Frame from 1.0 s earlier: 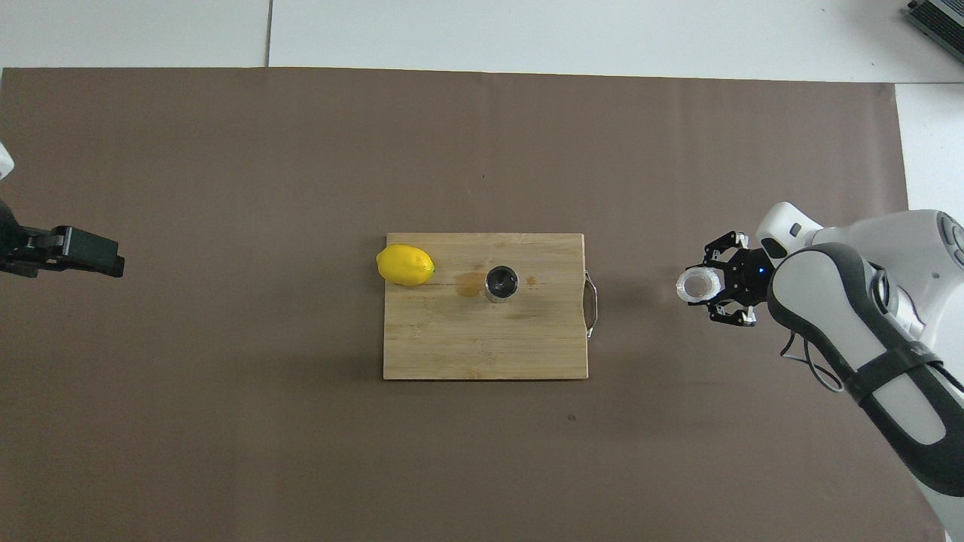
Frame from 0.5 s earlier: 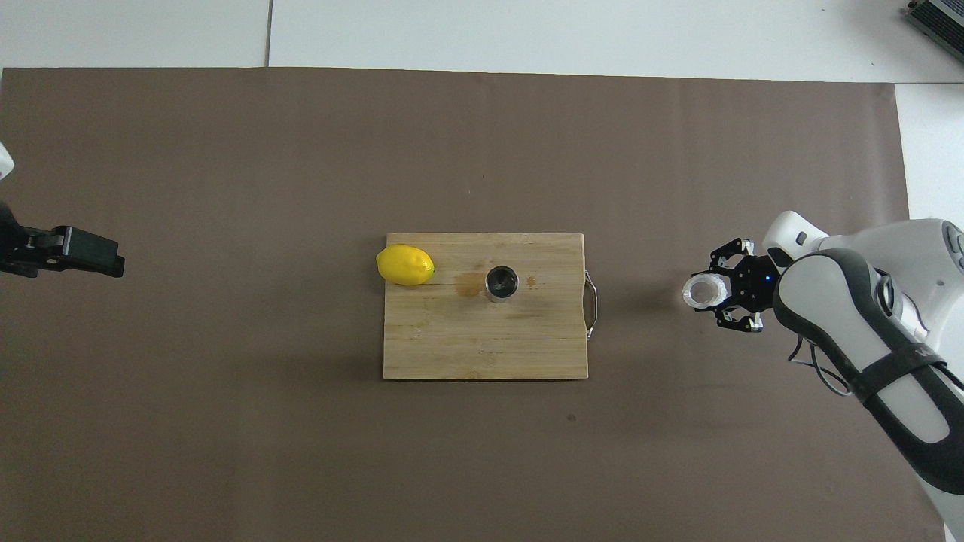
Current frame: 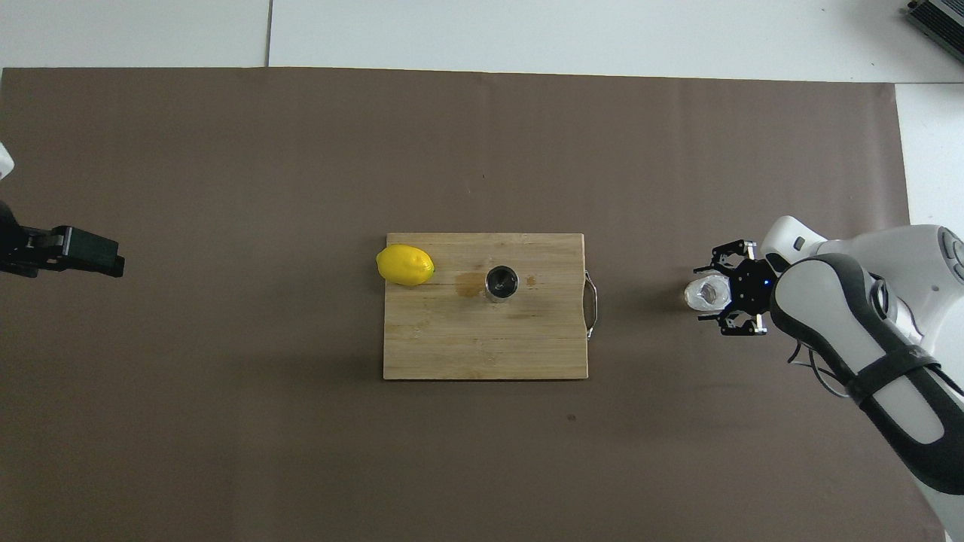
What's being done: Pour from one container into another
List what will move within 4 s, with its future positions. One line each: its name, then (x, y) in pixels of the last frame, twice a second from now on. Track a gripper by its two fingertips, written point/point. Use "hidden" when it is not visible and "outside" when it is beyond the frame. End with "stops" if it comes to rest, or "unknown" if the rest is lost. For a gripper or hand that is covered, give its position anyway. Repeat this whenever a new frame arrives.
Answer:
robot's right gripper: (697, 273)/(702, 313) (704, 264)/(711, 318) (743, 245)/(743, 303) (778, 204)/(747, 259) (831, 192)/(768, 221) (880, 242)/(802, 245) (889, 260)/(808, 261) (887, 263)/(806, 265) unknown

